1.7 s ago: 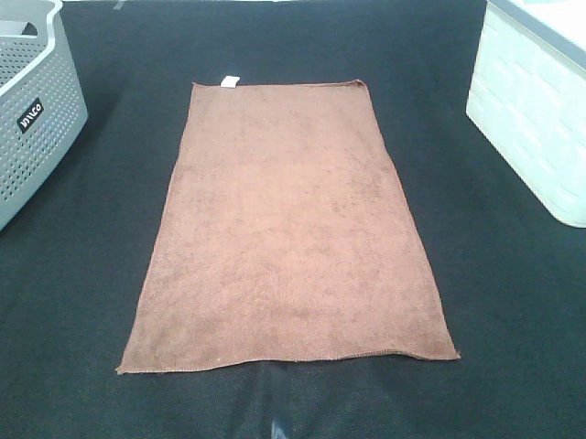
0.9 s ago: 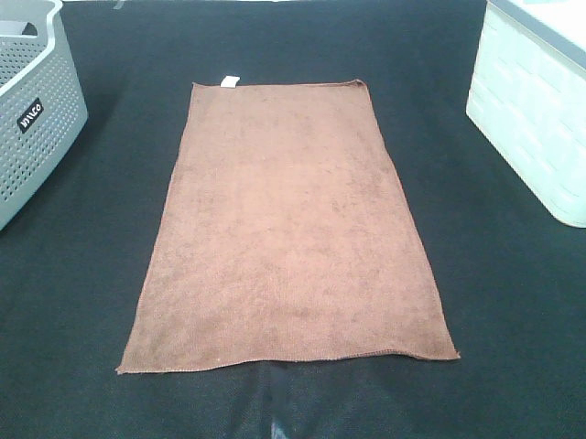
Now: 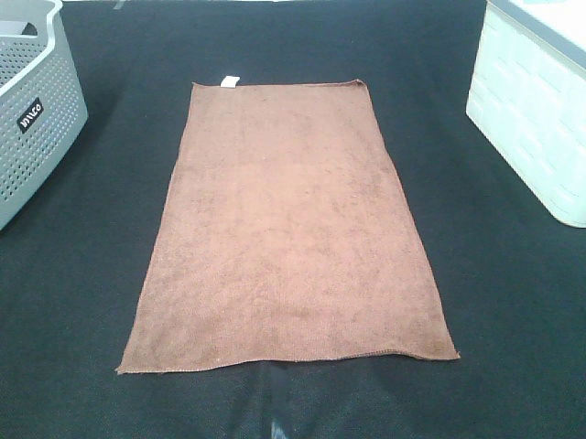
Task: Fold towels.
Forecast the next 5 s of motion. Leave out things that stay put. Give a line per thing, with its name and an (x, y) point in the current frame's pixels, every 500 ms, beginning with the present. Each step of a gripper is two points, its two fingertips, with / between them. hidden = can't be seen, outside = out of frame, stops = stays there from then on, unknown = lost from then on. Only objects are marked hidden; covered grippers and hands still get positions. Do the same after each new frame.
left gripper: outside outside outside outside outside outside outside (99, 306)/(53, 338) (125, 311)/(83, 342) (162, 315)/(121, 342) (173, 320)/(147, 336)
right gripper: outside outside outside outside outside outside outside (472, 314)/(548, 333) (437, 316)/(498, 339) (407, 314)/(453, 339) (405, 319)/(430, 334)

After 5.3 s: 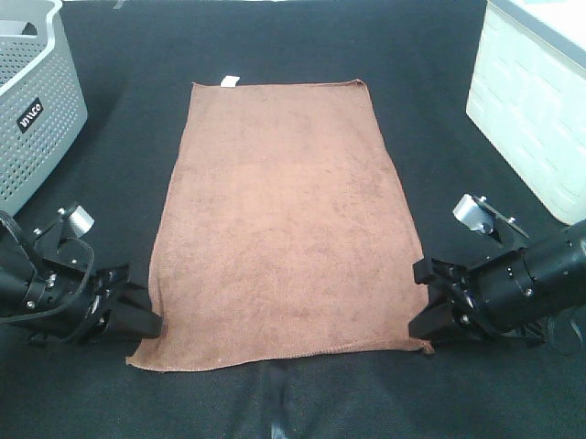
orange-brown towel: (284, 232) (284, 247) (285, 262) (282, 281) (283, 239) (291, 195) (285, 168) (285, 150) (285, 159) stops
left gripper: (162, 326)/(156, 333) (141, 345)/(135, 353) (119, 365)/(114, 374) (99, 397)/(96, 408) (121, 313)/(116, 321) (155, 178)/(151, 184) (176, 99)/(173, 105) (187, 84)/(184, 89) (199, 93)/(191, 100) (216, 106)/(189, 117) (210, 125)/(173, 139)
right gripper: (410, 327)/(418, 334) (430, 354)/(437, 362) (449, 381)/(455, 390) (459, 411)/(464, 421) (436, 284)/(442, 291) (420, 154)/(426, 158) (387, 101)/(393, 106) (374, 79)/(380, 83) (364, 93)/(384, 101) (359, 109)/(393, 116) (363, 127)/(405, 136)

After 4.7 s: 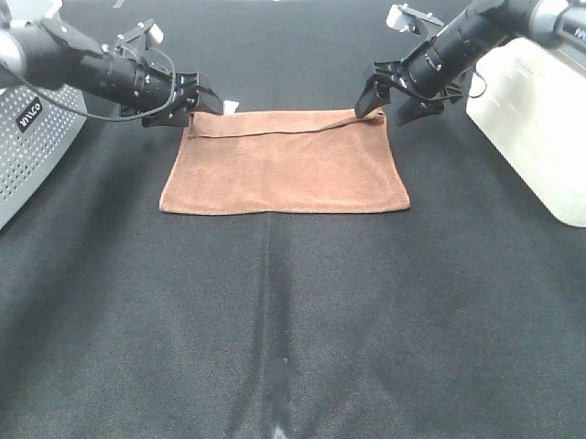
orange-brown towel: (285, 162) (285, 162) (285, 162) (285, 162) (285, 162) (286, 162) (287, 163) (286, 179) (283, 199) (281, 186) (279, 173)
left gripper: (222, 111)/(188, 123) (205, 132)/(166, 147) (188, 153)/(145, 171) (176, 171)/(129, 191) (186, 177)/(145, 195) (199, 193)/(172, 200) (190, 205)/(184, 208) (169, 209)/(164, 212) (152, 231)/(146, 234) (164, 200)/(148, 207) (177, 168)/(150, 179)
right gripper: (357, 114)/(397, 122) (366, 134)/(408, 144) (375, 153)/(419, 166) (383, 167)/(428, 183) (382, 170)/(423, 183) (381, 188)/(406, 196) (386, 193)/(393, 195) (404, 210)/(410, 212) (412, 227)/(418, 229) (397, 197)/(412, 202) (382, 166)/(406, 174)

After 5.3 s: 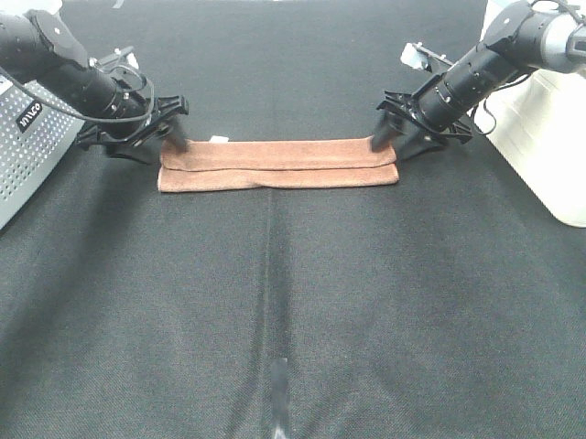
orange-brown towel: (278, 165) (279, 165) (279, 165) (276, 164) (234, 157) (273, 161) (289, 162) (291, 162) stops
left gripper: (185, 147)/(151, 161) (187, 154)/(163, 164) (190, 161)/(175, 167) (189, 164)/(183, 166) (154, 116)/(149, 120) (268, 131)/(262, 135) (328, 123)/(295, 140) (278, 68)/(233, 98) (217, 32)/(174, 68) (213, 36)/(170, 70) (214, 39)/(170, 74)
right gripper: (373, 146)/(402, 156) (372, 144)/(406, 155) (371, 143)/(409, 155) (371, 141)/(413, 154) (371, 142)/(414, 156) (373, 147)/(416, 160) (372, 144)/(414, 160) (332, 112)/(373, 134) (266, 103)/(305, 130) (256, 120)/(297, 144) (300, 131)/(339, 154)

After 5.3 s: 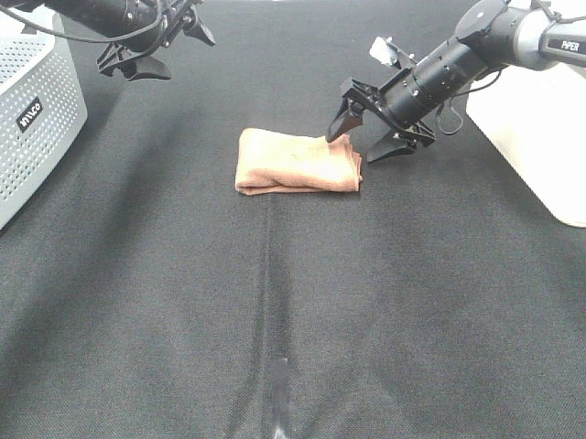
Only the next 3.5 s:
left gripper: (214, 42)/(170, 76) (210, 43)/(162, 68) outside outside outside outside outside outside
right gripper: (329, 139)/(368, 160) (338, 112)/(380, 132) (372, 65)/(423, 79) outside outside outside outside outside

